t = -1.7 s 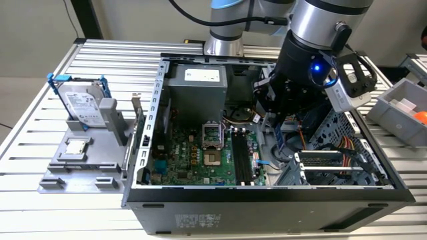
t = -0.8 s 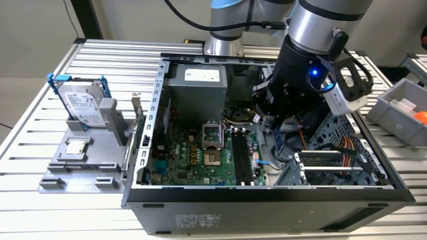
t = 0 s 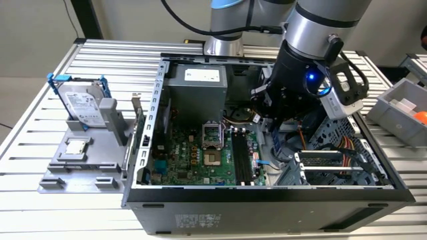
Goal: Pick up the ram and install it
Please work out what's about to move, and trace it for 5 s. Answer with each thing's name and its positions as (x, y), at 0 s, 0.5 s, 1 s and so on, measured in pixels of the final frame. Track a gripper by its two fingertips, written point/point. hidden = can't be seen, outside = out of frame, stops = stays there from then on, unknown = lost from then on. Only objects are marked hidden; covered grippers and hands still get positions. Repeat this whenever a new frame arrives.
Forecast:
RAM stick: (275, 141) (273, 142) (271, 144) (270, 145) (268, 146) (266, 147) (265, 148) (264, 149) stops
gripper: (272, 129)/(272, 129) (270, 130)/(270, 130) (268, 132)/(268, 132) (267, 134)/(267, 134) (266, 136)/(266, 136) (265, 137)/(265, 137) (263, 138)/(263, 138) (262, 139)/(262, 139) stops

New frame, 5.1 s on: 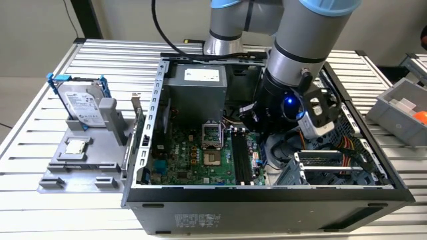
RAM stick: (262, 151) (261, 152) (259, 154) (258, 155) (257, 156) (255, 157) (254, 158) stops
gripper: (260, 141)/(260, 141) (260, 143)/(260, 143) (259, 145)/(259, 145) (257, 146)/(257, 146) (256, 147)/(256, 147) (255, 148)/(255, 148) (253, 149)/(253, 149) (253, 150)/(253, 150) stops

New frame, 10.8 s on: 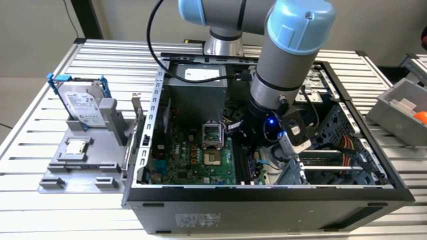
gripper: (249, 153)/(249, 153) (268, 151)/(232, 150) (268, 151)/(232, 150) (269, 148)/(233, 147) (271, 145)/(233, 144) (251, 149)/(251, 149) stops

